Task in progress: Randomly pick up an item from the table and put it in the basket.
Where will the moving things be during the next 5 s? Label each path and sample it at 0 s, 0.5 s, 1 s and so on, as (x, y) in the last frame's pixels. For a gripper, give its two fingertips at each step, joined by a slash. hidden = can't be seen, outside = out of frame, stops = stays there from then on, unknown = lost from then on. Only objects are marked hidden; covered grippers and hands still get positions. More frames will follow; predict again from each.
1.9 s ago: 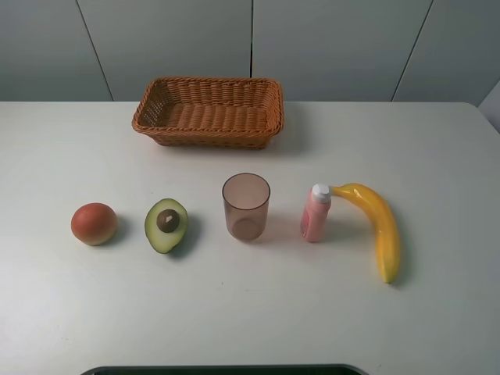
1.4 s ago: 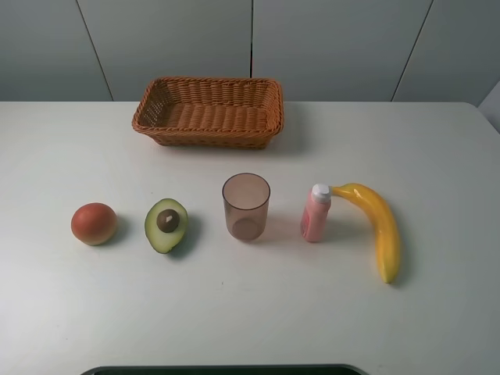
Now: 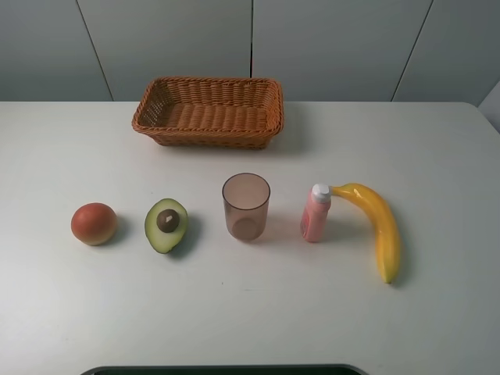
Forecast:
yellow banana: (380, 222) (380, 222) (380, 222) (380, 222) (380, 222) (380, 222) (380, 223) (387, 143) (340, 31) (263, 32) (218, 93)
black robot gripper: outside outside (429, 141)/(498, 137) (390, 176)/(450, 170) (354, 214)/(405, 205) (358, 226)/(399, 218) (370, 223)/(391, 216) (377, 146)/(399, 137) (336, 45)/(353, 32) (264, 56)/(273, 39) (220, 120)/(225, 100)

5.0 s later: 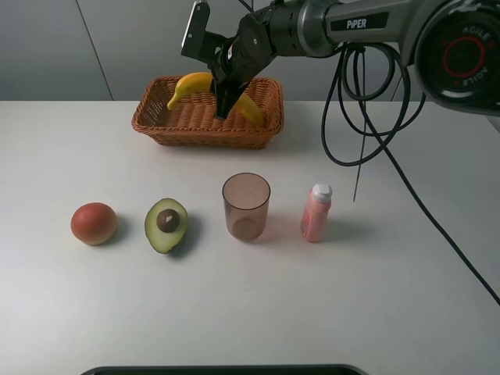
yellow banana: (218, 93) (218, 105) (215, 110) stops
black robot gripper: (220, 120)/(225, 100) (222, 123)/(224, 106) (233, 103)/(219, 93) outside outside outside outside outside outside outside outside

